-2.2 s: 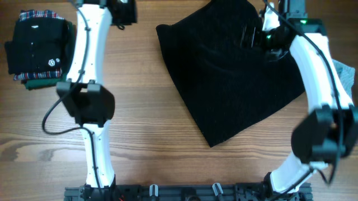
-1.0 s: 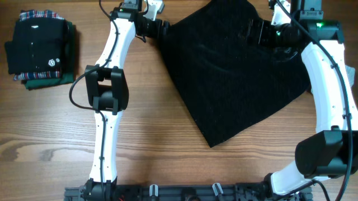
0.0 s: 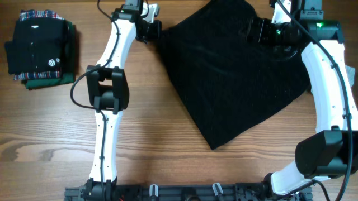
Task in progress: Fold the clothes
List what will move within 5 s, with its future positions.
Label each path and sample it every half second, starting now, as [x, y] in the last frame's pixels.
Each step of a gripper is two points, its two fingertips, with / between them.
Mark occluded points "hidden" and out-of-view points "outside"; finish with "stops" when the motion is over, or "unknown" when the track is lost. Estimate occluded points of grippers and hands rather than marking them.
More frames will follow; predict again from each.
black buttoned garment: [229, 69] [215, 73] [204, 76] [201, 77] [200, 82] [199, 86] [195, 91] [191, 98] stops
robot's left gripper: [161, 37]/[161, 37] [137, 54]/[137, 54] [120, 66]/[120, 66] [124, 63]/[124, 63] [120, 77]/[120, 77] [121, 87]/[122, 87] [117, 92]/[117, 92] [106, 100]/[125, 97] [126, 43]/[150, 39] [136, 41]/[155, 41] [142, 40]/[154, 40]
robot's right gripper: [241, 32]/[266, 37] [241, 31]/[266, 37] [241, 29]/[266, 34] [241, 29]/[266, 34] [241, 30]/[266, 35] [241, 29]/[266, 34] [241, 28]/[266, 33] [241, 28]/[266, 33] [241, 29]/[265, 34] [256, 29]/[278, 33] [244, 43]/[248, 44]

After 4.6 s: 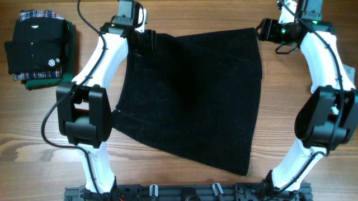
black buttoned garment: [191, 98] [191, 98] [191, 98] [191, 98] [191, 98] [191, 98] [188, 96] [179, 92] stops
robot's left gripper: [139, 43]/[154, 43] [141, 40]/[154, 41] [137, 44]/[150, 44] [123, 40]/[138, 39] [128, 42]/[143, 41] [138, 40]/[144, 40] [139, 32]/[139, 32] [111, 30]/[122, 27] [108, 30]/[124, 27] [115, 26]/[131, 23] [120, 30]/[134, 28]
robot's right gripper: [257, 32]/[272, 35] [242, 44]/[247, 45] [243, 48]/[244, 48] [242, 50]/[243, 50] [242, 51]/[243, 51] [242, 51]/[243, 51] [242, 51]/[243, 51] [236, 49]/[242, 51] [235, 35]/[248, 38] [237, 26]/[254, 28] [236, 29]/[250, 30]

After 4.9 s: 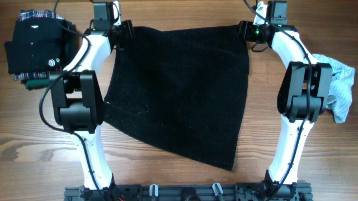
black buttoned garment: [178, 93] [179, 93] [179, 93] [178, 91] [176, 89] [173, 89] [170, 91] [168, 97] [173, 99] stops
robot's left gripper: [119, 31]/[133, 29] [128, 29]/[139, 27] [133, 28]/[133, 28] [130, 26]/[130, 26] [125, 13]/[125, 13] [117, 14]/[117, 14] [112, 21]/[112, 21] [104, 38]/[104, 38] [92, 30]/[103, 28] [115, 37]/[123, 36] [97, 43]/[103, 40]
robot's right gripper: [236, 30]/[251, 32] [235, 28]/[245, 29] [235, 32]/[235, 32] [245, 31]/[245, 31] [246, 31]/[247, 31] [250, 39]/[250, 39] [246, 57]/[246, 57] [247, 63]/[247, 63] [247, 61]/[247, 61] stops

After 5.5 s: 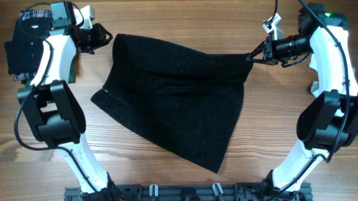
black buttoned garment: [173, 99] [173, 99] [174, 96] [175, 80] [173, 65] [166, 71] [160, 80] [158, 86] [157, 88] stops
robot's left gripper: [106, 39]/[112, 37] [117, 40]/[122, 38] [126, 36]/[126, 36] [119, 4]/[119, 4] outside [91, 4]/[91, 4] [85, 29]/[85, 29] [76, 55]/[76, 55] [57, 72]/[64, 69] [54, 57]/[59, 54] [87, 33]/[97, 32]
robot's right gripper: [248, 59]/[248, 59] [248, 58]/[248, 58] [248, 56]/[249, 56] [255, 25]/[255, 25] [246, 18]/[246, 18] [243, 42]/[243, 42] [234, 64]/[234, 64] [226, 84]/[226, 84] [222, 93]/[230, 94] [211, 86]/[218, 85] [204, 86]/[204, 86]

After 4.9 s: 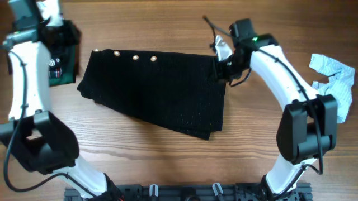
black buttoned garment: [157, 89] [157, 89] [157, 89] [158, 89] [163, 87] [166, 85] [167, 85] [167, 85] [167, 85] [183, 81] [199, 76]
robot's left gripper: [73, 34]/[82, 32] [102, 50]/[117, 50] [105, 70]/[119, 70] [110, 72]/[122, 71] [118, 61]/[136, 59] [128, 52]/[147, 50] [91, 40]/[115, 35] [53, 52]/[76, 36] [46, 56]/[68, 38] [53, 55]/[76, 38] [58, 54]/[82, 37]
robot's right gripper: [207, 80]/[207, 80] [197, 94]/[198, 94] [192, 101]/[193, 101] [197, 100]/[197, 100] [219, 85]/[219, 85] [228, 78]/[228, 78] [210, 68]/[214, 68] [195, 84]/[199, 82] [193, 88]/[198, 86] [206, 78]/[211, 77] [229, 68]/[232, 68]

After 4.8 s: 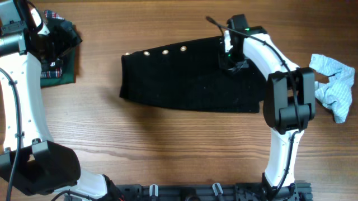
black buttoned garment: [197, 77] [201, 75] [201, 75] [201, 75] [201, 75] [199, 74] [190, 74] [185, 74] stops
robot's left gripper: [55, 54]/[78, 37] [75, 59]/[97, 46] [101, 79]/[117, 72] [130, 73]/[150, 68] [143, 77]/[147, 76] [143, 66]/[143, 66] [124, 65]/[131, 65] [117, 73]/[134, 72] [116, 63]/[133, 62] [133, 60]/[150, 62] [129, 75]/[145, 76]
robot's right gripper: [225, 69]/[229, 69] [226, 71]/[234, 71] [224, 61]/[241, 61] [232, 60]/[250, 62] [233, 60]/[251, 61] [233, 60]/[251, 61] [233, 60]/[251, 62] [239, 62]/[258, 65] [245, 62]/[264, 70] [241, 68]/[258, 78] [240, 68]/[256, 77]

